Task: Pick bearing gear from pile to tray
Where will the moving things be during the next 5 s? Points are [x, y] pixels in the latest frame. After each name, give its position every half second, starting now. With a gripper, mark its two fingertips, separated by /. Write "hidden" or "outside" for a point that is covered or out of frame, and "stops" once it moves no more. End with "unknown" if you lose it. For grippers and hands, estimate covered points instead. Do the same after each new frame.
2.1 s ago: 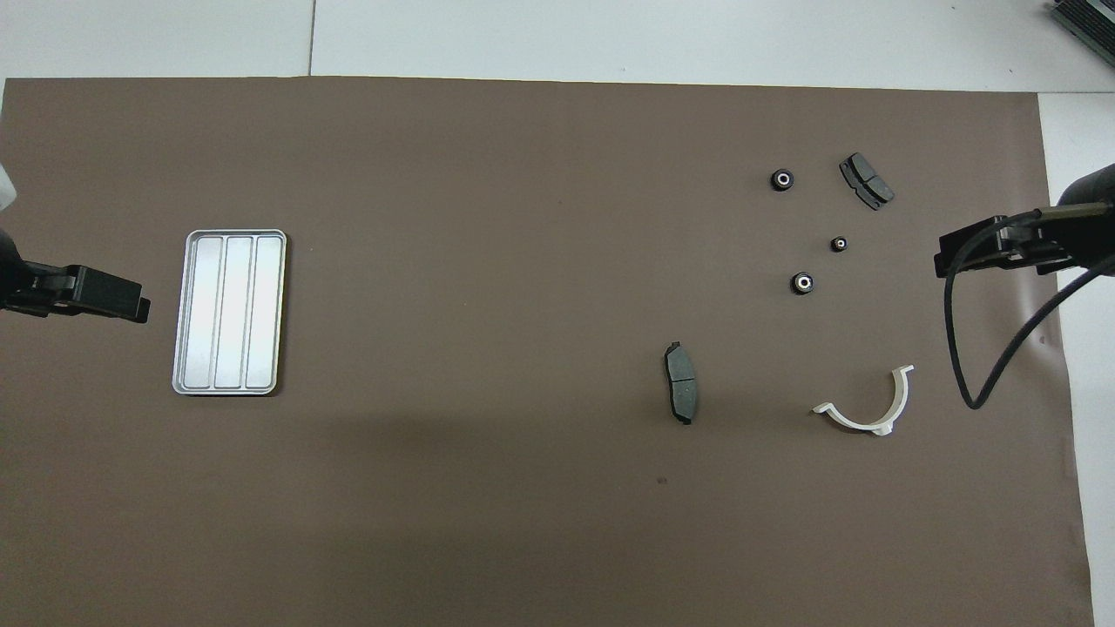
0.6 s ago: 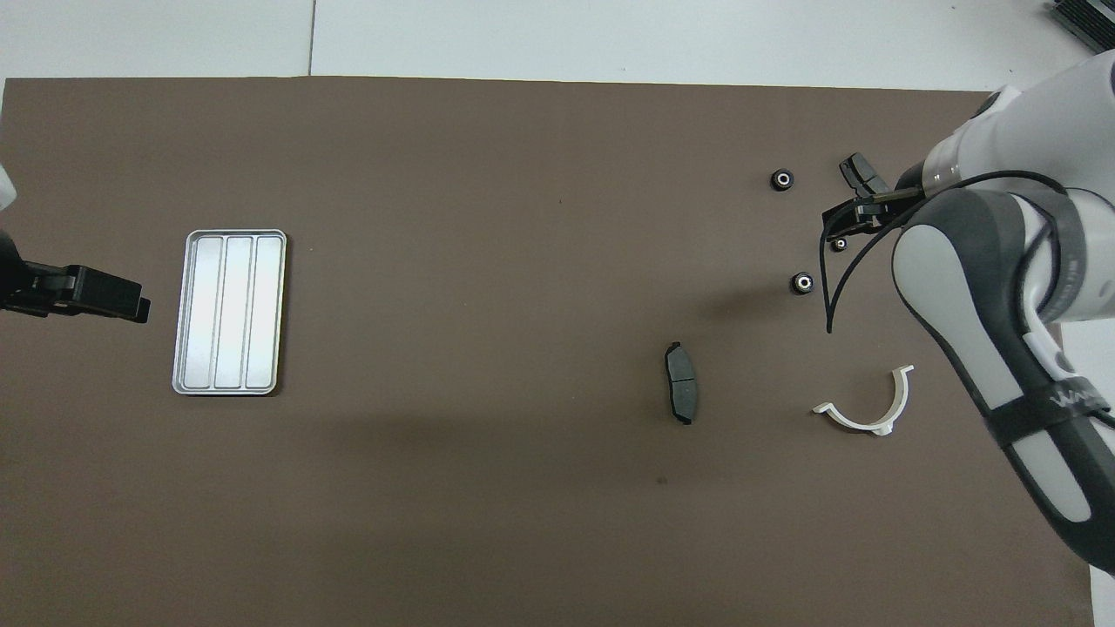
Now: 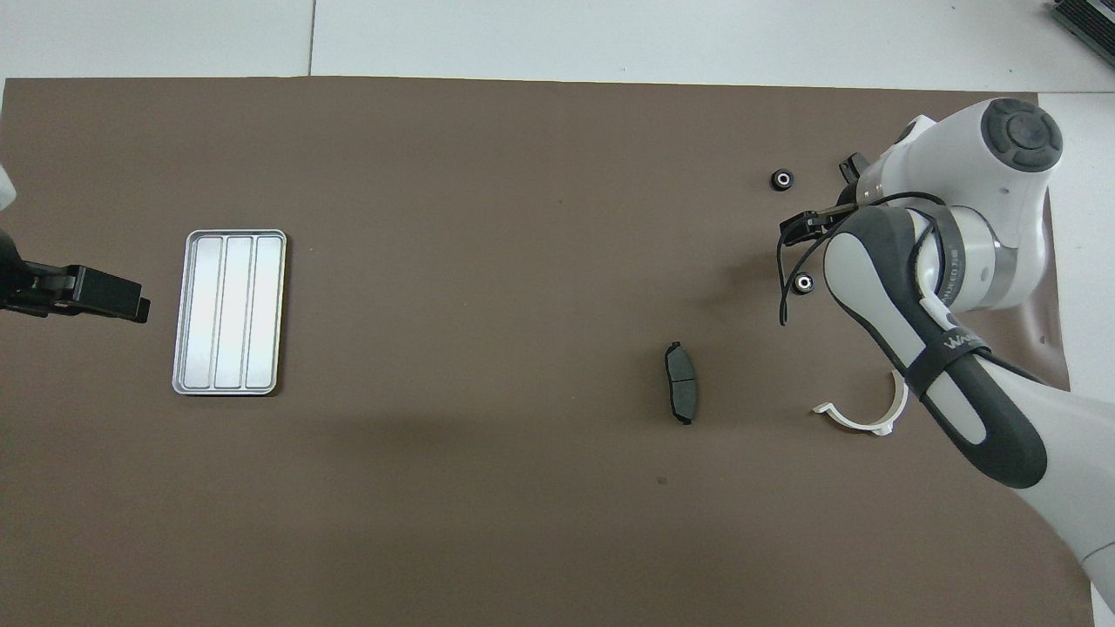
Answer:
robot's right gripper: [849, 229]/[789, 239] [810, 263]/[755, 274] [819, 272]/[771, 282] [814, 280]/[785, 286] [811, 281]/[790, 286] [801, 263]/[780, 269] [697, 259]/[674, 263] [574, 294]/[551, 297] [488, 309]/[465, 311] [479, 308]/[439, 313] [527, 289]/[479, 296]

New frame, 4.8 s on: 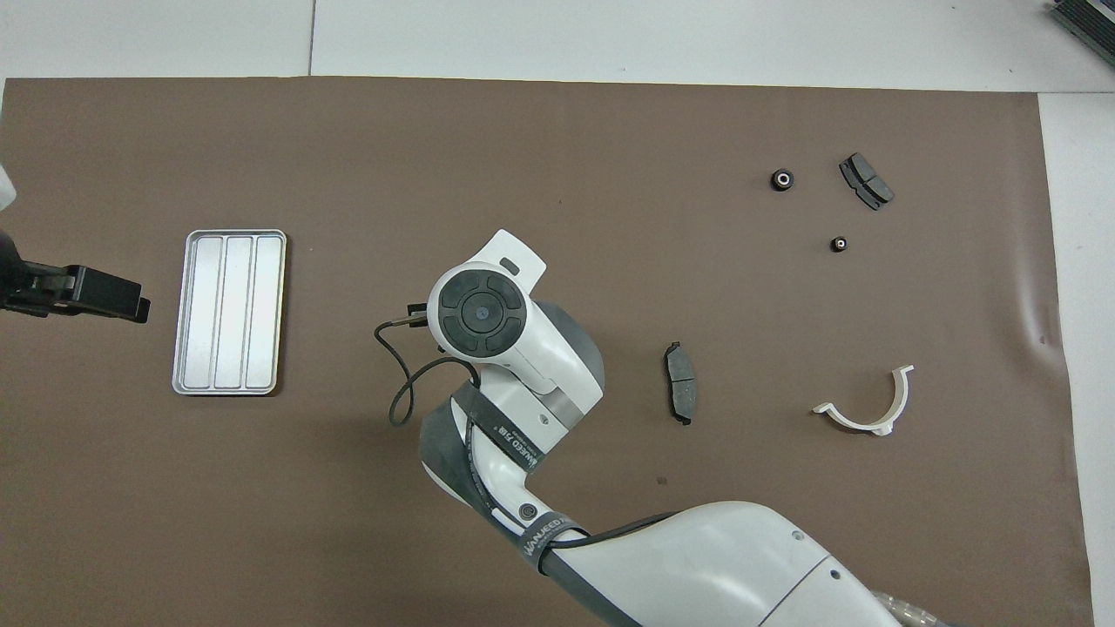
black bearing gear: hidden [465, 315] [465, 315] [465, 315] hidden hidden hidden hidden hidden [219, 311] [233, 335]
robot's left gripper: [136, 309]/[41, 305] [136, 309]/[41, 305] [178, 287]/[87, 286] [389, 286]/[316, 299] [466, 298]/[405, 315] [485, 306]/[436, 322] [473, 309]/[450, 316] [450, 293]/[429, 300] [264, 254]/[238, 261] [220, 310]/[196, 315] [247, 335]/[205, 343]
robot's right gripper: [494, 305]/[444, 310] [617, 235]/[571, 246] [753, 177]/[710, 194] [810, 141]/[766, 159] [802, 158]/[761, 175] [794, 167]/[761, 180] [793, 173]/[769, 182] [800, 182]/[780, 190] [757, 188]/[736, 193] [603, 222]/[580, 225] [470, 287]/[446, 290]

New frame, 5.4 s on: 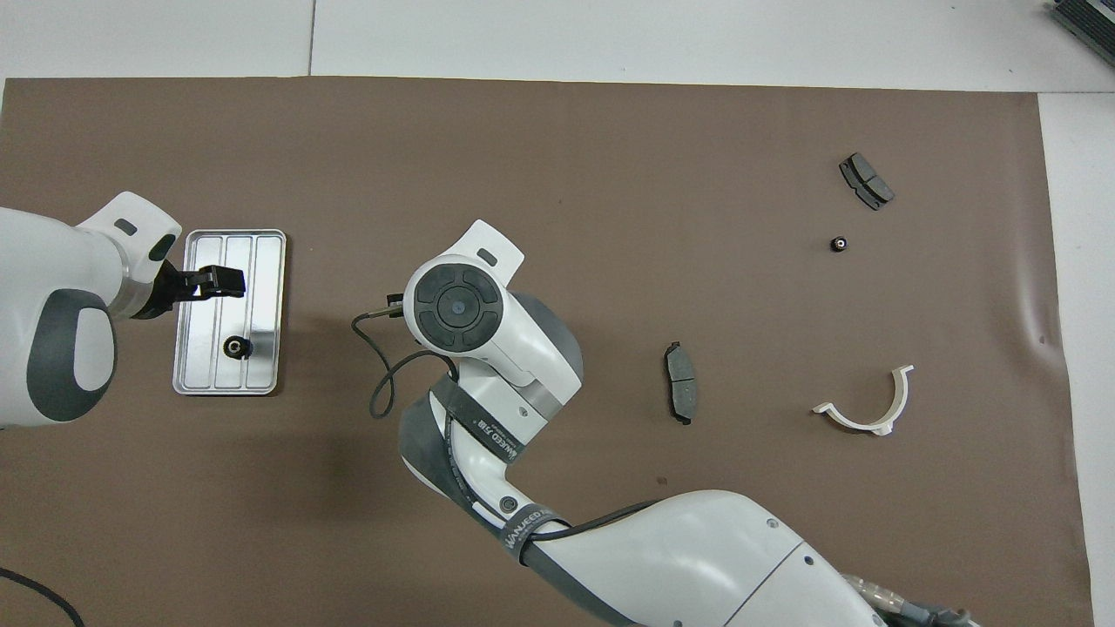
black bearing gear: hidden [455, 313] [455, 313] hidden hidden hidden [369, 260] [259, 263] [209, 291] [214, 311] [218, 317]
robot's left gripper: [232, 284]/[165, 297] [294, 258]/[226, 273] [447, 288]/[389, 313] [480, 308]/[428, 329] [469, 305]/[431, 320] [460, 307]/[439, 315] [419, 271]/[398, 280] [248, 251]/[224, 260] [213, 293]/[189, 300] [226, 308]/[190, 316] [238, 257]/[168, 270]
robot's right gripper: [462, 294]/[432, 298] [501, 269]/[453, 276] [679, 187]/[635, 197] [792, 184]/[750, 197] [849, 210]/[809, 221] [851, 239]/[826, 246] [852, 244]/[838, 248] [851, 233]/[836, 236] [722, 223]/[706, 226] [552, 264]/[535, 267] [493, 306]/[473, 309]

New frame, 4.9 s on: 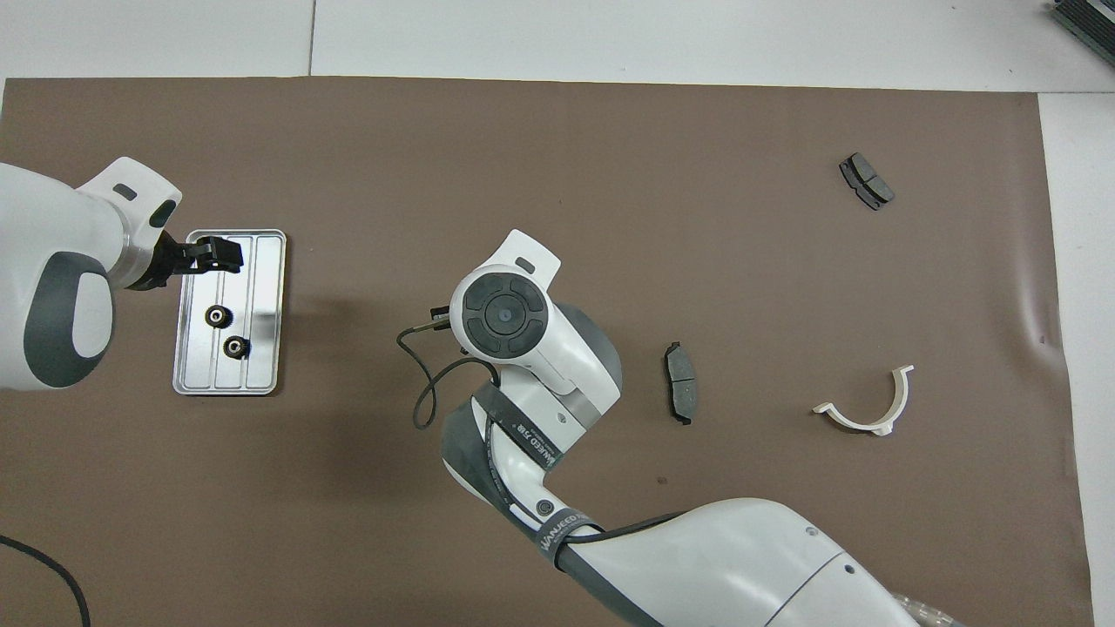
small black bearing gear: hidden hidden [479, 308] hidden hidden hidden [291, 232] [254, 270] [247, 287] stops
robot's left gripper: [230, 262]/[161, 275] [326, 252]/[259, 268] [471, 279]/[413, 301] [499, 298]/[461, 313] [489, 298]/[466, 308] [477, 292]/[462, 297] [332, 228]/[317, 237] [233, 267]/[218, 275] [245, 282]/[230, 289] [256, 268]/[228, 283] [232, 253]/[160, 268]
robot's right gripper: [493, 305]/[476, 308] [521, 292]/[474, 299] [701, 231]/[641, 237] [919, 232]/[836, 242] [1025, 250]/[931, 252] [990, 297]/[896, 301] [998, 288]/[904, 289] [1012, 287]/[918, 286] stops

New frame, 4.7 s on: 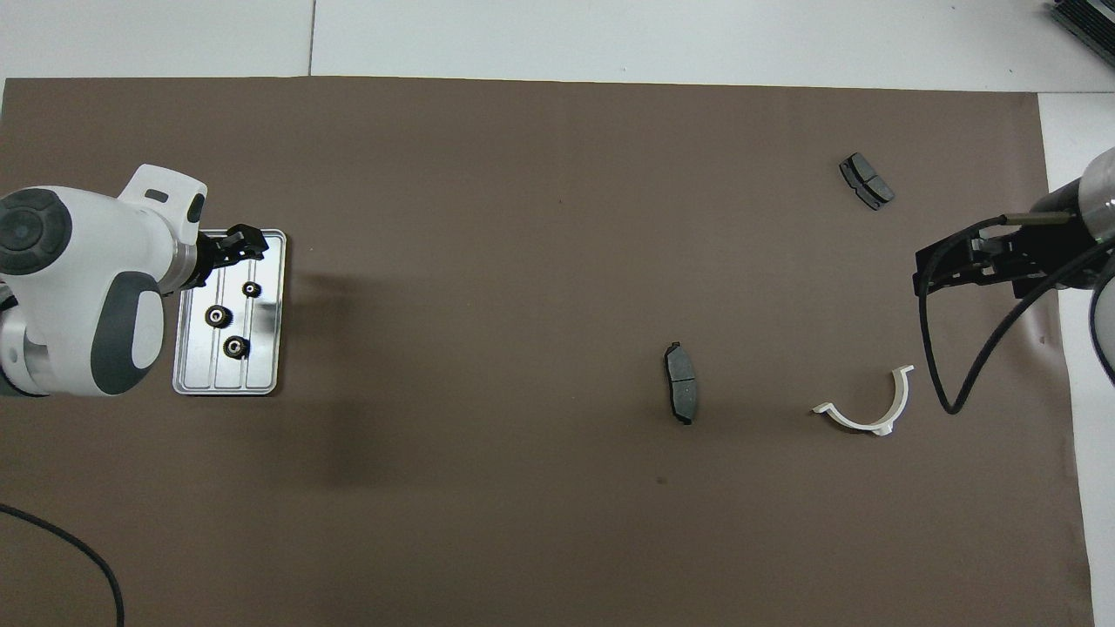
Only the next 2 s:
robot's left gripper: [251, 250]/[200, 275] [215, 276]/[135, 276] [165, 299]/[71, 297] [135, 296]/[38, 298] [136, 301]/[39, 303]

